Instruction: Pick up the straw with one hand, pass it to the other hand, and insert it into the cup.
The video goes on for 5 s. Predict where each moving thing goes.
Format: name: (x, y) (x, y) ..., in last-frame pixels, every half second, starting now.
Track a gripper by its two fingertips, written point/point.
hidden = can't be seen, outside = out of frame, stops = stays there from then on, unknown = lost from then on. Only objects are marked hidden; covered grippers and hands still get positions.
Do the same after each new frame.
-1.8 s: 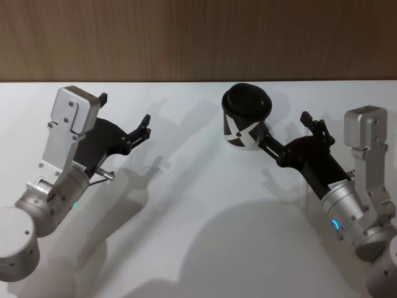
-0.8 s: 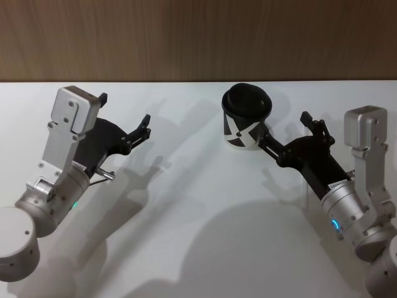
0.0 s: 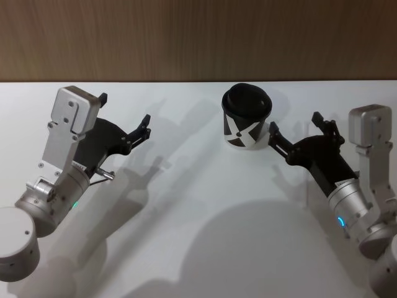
white straw: (305, 165) (305, 165) (305, 165) (305, 165) (305, 165) (305, 165) (305, 165) (305, 165) (302, 163) (298, 160) (307, 151)
robot's right gripper: (273, 125)/(315, 115) (285, 133)/(328, 123) (289, 150)/(331, 141) (287, 165)/(326, 156) (287, 172)/(326, 162) (287, 174)/(325, 164) (287, 175)/(324, 166) (295, 173)/(315, 168) (304, 173)/(308, 172) (306, 172)/(307, 172) (314, 166)/(315, 165)

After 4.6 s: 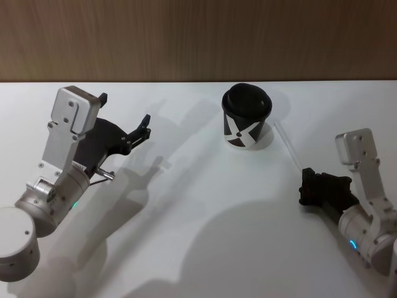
white straw: (298, 160) (309, 148) (323, 131) (323, 110) (306, 94) (285, 81) (269, 74) (257, 69) (254, 68) stops
robot's left gripper: (105, 95)/(147, 117) (105, 95)/(147, 117) (105, 95)/(146, 117) (105, 95)/(146, 117) (105, 95)/(147, 117) (105, 95)/(146, 117) (105, 95)/(147, 117) (105, 95)/(146, 117) (105, 95)/(147, 117) (120, 92)/(160, 114) (133, 91)/(169, 111)
robot's right gripper: (306, 172)/(308, 172) (318, 163)/(319, 162) (335, 146)/(337, 145) (341, 126)/(342, 125) (328, 109)/(329, 107) (309, 97)/(310, 96) (292, 90)/(293, 88) (283, 86)/(285, 85) (281, 85)/(282, 84) stops

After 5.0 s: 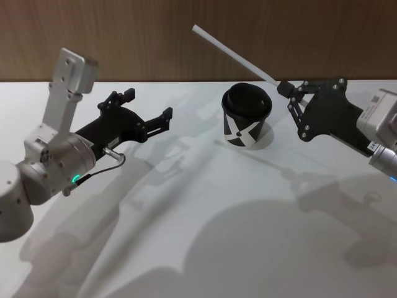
robot's left gripper: (133, 91)/(169, 111) (140, 88)/(173, 103) (148, 83)/(180, 96) (163, 78)/(194, 90) (179, 72)/(211, 82) (190, 66)/(222, 76) (202, 59)/(232, 66) (208, 57)/(236, 59) (216, 58)/(243, 56) (224, 55)/(248, 49) (226, 53)/(249, 46)

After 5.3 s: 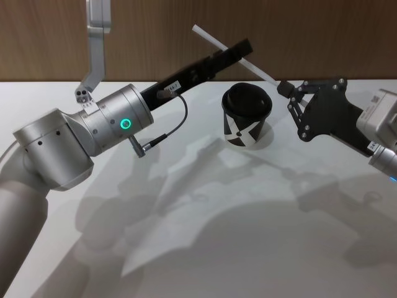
white straw: (253, 68) (253, 68) (253, 68) (253, 68) (252, 69) (252, 70) (251, 70) (249, 70) (246, 68) (243, 67) (241, 57)
robot's left gripper: (226, 52)/(249, 45) (227, 48)/(250, 41) (227, 46)/(251, 39) (231, 44)/(249, 38) (235, 43)/(241, 41) (235, 44)/(237, 43) (235, 44)/(236, 44) (234, 44)/(236, 43) (233, 44)/(234, 44) (233, 39)/(234, 40) (237, 27)/(238, 27)
robot's right gripper: (280, 85)/(281, 83) (280, 85)/(281, 83) (280, 85)/(281, 83) (280, 85)/(281, 83) (280, 85)/(281, 83) (280, 85)/(281, 83) (280, 85)/(281, 83) (274, 89)/(283, 76) (265, 100)/(289, 64) (262, 106)/(295, 58) (262, 106)/(295, 58)

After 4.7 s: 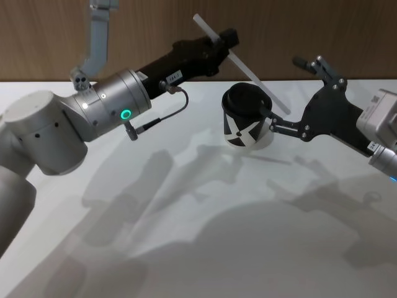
white straw: (242, 65) (240, 52) (241, 42) (245, 34) (250, 33) (255, 34) (257, 39) (258, 44) (259, 49) (258, 60) (268, 88)
robot's left gripper: (234, 34)/(235, 34) (239, 22)/(240, 23) (245, 12)/(247, 14) (253, 4)/(254, 5) (260, 6)/(261, 7) (266, 9)/(267, 10) (269, 14)/(270, 16) (271, 20)/(272, 21) (271, 24)/(272, 26) (271, 29)/(273, 31) (269, 25)/(279, 38)

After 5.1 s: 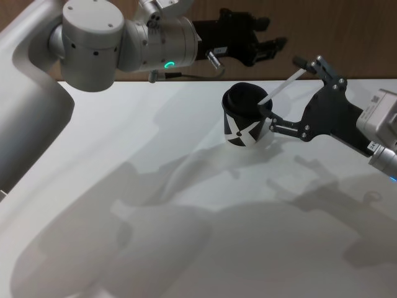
robot's left gripper: (268, 23)/(282, 40) (262, 17)/(288, 49) (249, 19)/(278, 52) (231, 22)/(262, 51) (226, 17)/(259, 46) (226, 11)/(260, 42) (209, 17)/(244, 48) (201, 19)/(238, 49) stops
robot's right gripper: (262, 106)/(295, 58) (262, 106)/(295, 58) (265, 99)/(300, 51) (273, 82)/(312, 34) (278, 59)/(320, 12) (266, 50)/(305, 11) (258, 40)/(297, 8) (251, 43)/(289, 14) (245, 47)/(282, 19) (243, 49)/(280, 20) (242, 49)/(279, 20)

